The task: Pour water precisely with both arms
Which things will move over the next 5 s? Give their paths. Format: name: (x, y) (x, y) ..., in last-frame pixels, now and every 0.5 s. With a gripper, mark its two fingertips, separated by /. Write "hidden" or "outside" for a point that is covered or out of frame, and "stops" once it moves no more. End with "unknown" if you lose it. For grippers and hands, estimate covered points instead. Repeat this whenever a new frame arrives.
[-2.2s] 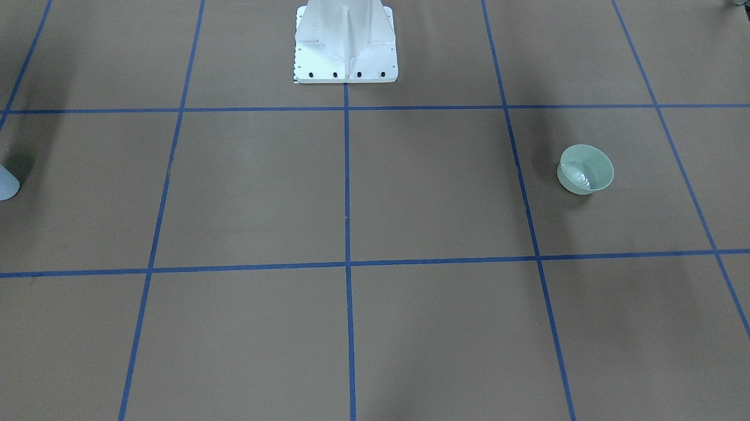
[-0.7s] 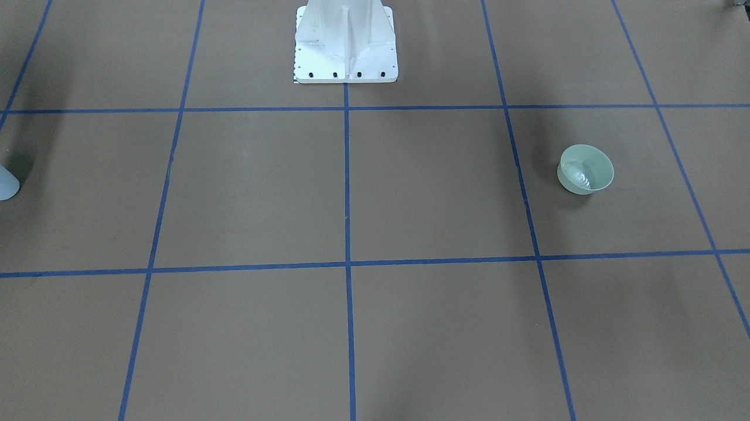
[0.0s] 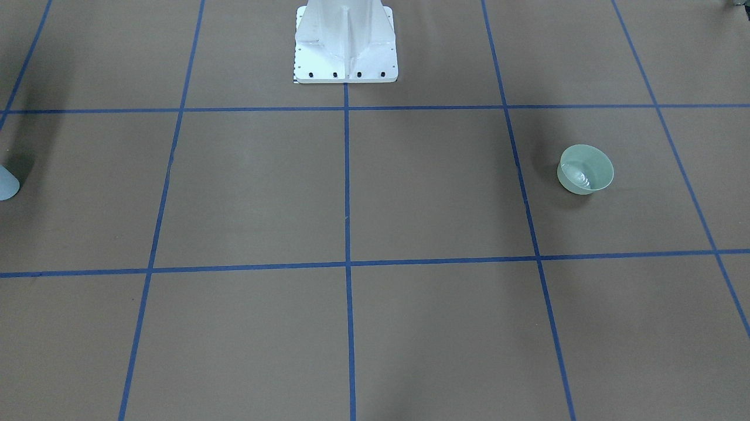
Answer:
pale green bowl: (585, 170) (585, 170) (585, 170) (585, 170) (585, 170) (568, 172) (521, 177) (473, 183) (424, 189) (369, 193) (352, 193)
robot's left gripper: outside outside (737, 181)/(693, 168) (674, 176)/(635, 167) (629, 176)/(596, 168) (608, 175)/(600, 173) (591, 171)/(590, 171) (539, 181)/(538, 180) (436, 196)/(435, 196) (384, 199)/(383, 199) (380, 198)/(373, 196)

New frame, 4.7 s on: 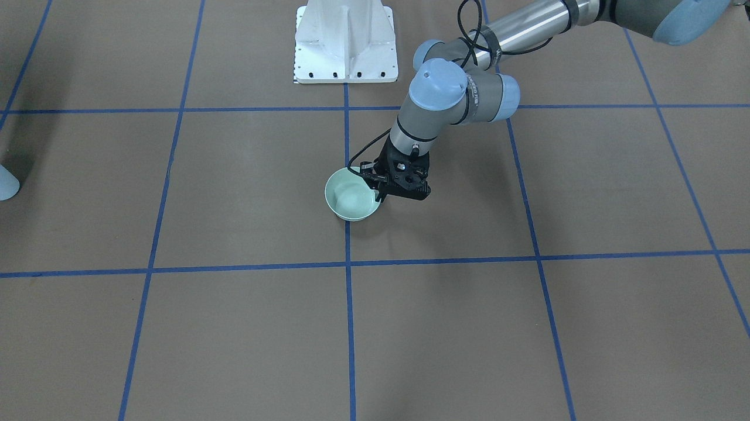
robot's left gripper: (380, 198)/(379, 198) (384, 198)/(366, 194) (411, 180)/(370, 173) (512, 174)/(466, 161) (686, 190)/(633, 173) outside/(724, 180) outside stops
robot's right gripper: outside outside outside outside outside (24, 152)/outside (28, 153)/outside (34, 161)/outside (19, 172)/outside (14, 176)/outside (10, 178)/outside

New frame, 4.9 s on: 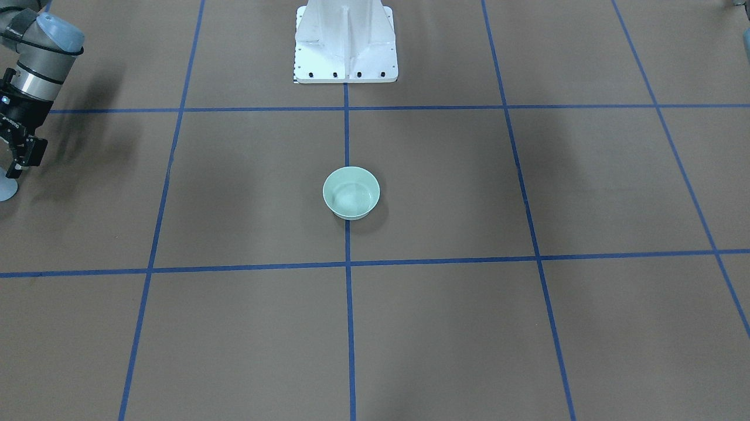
light blue cup: (2, 182) (2, 182) (2, 182) (1, 185) (0, 187) hidden hidden (94, 219) (190, 193) (267, 172) (281, 167)
robot's right gripper: (11, 177)/outside (10, 185)/outside outside outside outside outside (34, 234)/(3, 218) (130, 236)/(93, 227) (231, 212)/(194, 215) (289, 175)/(261, 192) (304, 165)/(280, 184)

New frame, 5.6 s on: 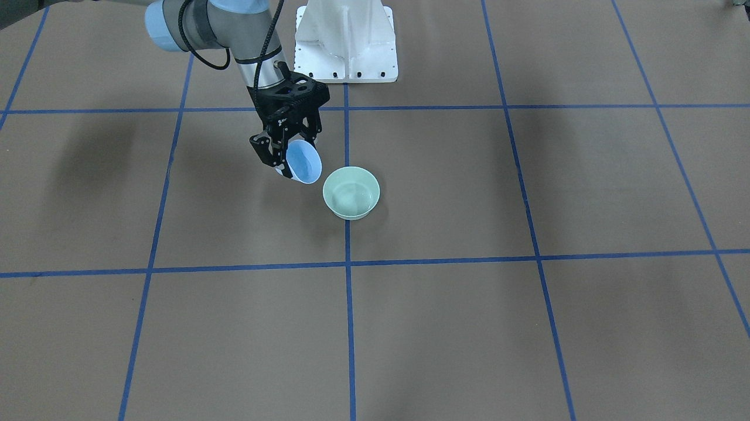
light blue cup: (299, 161) (310, 154) (319, 149) (324, 150) (329, 151) (329, 155) (329, 158) (330, 157) (330, 157) (339, 159) (341, 163)
robot's right gripper: (314, 161)/(292, 179) (325, 152)/(302, 170) (330, 150)/(307, 168) (332, 149)/(309, 166) (341, 154)/(318, 171) (340, 156)/(318, 172) (339, 160)/(317, 176) (339, 160)/(317, 175) (341, 159)/(318, 175) (349, 160)/(326, 176) (359, 164)/(334, 181)

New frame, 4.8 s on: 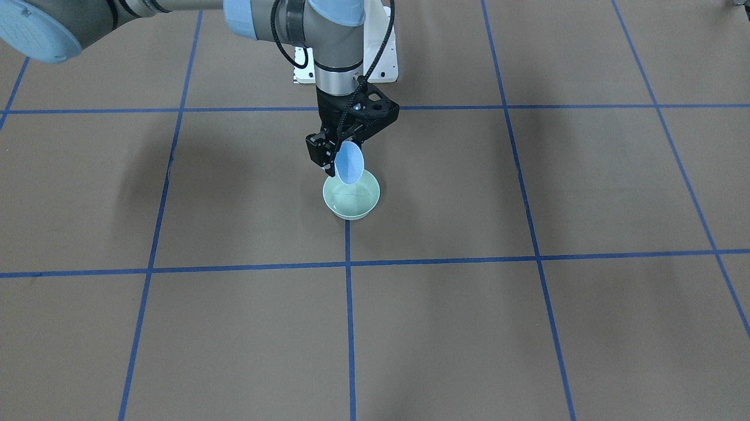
light blue cup: (345, 161) (336, 165) (327, 169) (285, 185) (220, 197) (150, 206) (113, 215) (84, 225) (78, 227) stops
robot's right gripper: (355, 164)/(331, 180) (363, 163)/(336, 179) (355, 172)/(322, 187) (311, 198)/(275, 206) (232, 212)/(195, 214) (161, 214)/(125, 216) (117, 228)/(81, 224) (99, 233)/(63, 231) (93, 235)/(44, 232) (70, 243)/(18, 242) (55, 261)/(2, 264)

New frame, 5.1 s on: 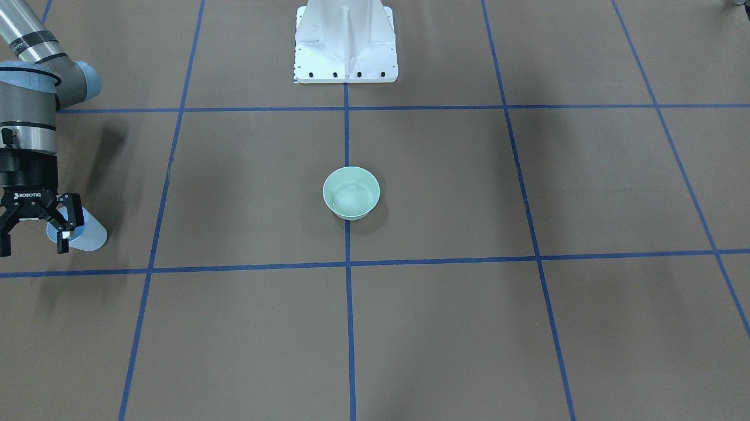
robot's left gripper: outside outside outside outside outside/(705, 176) (664, 197)/(615, 189) (570, 199)/(522, 191) (495, 198)/(451, 187) (431, 177)/(390, 172) (408, 185)/(369, 188) (398, 188)/(366, 190)
robot's right gripper: (52, 263)/outside outside outside outside outside outside outside stops

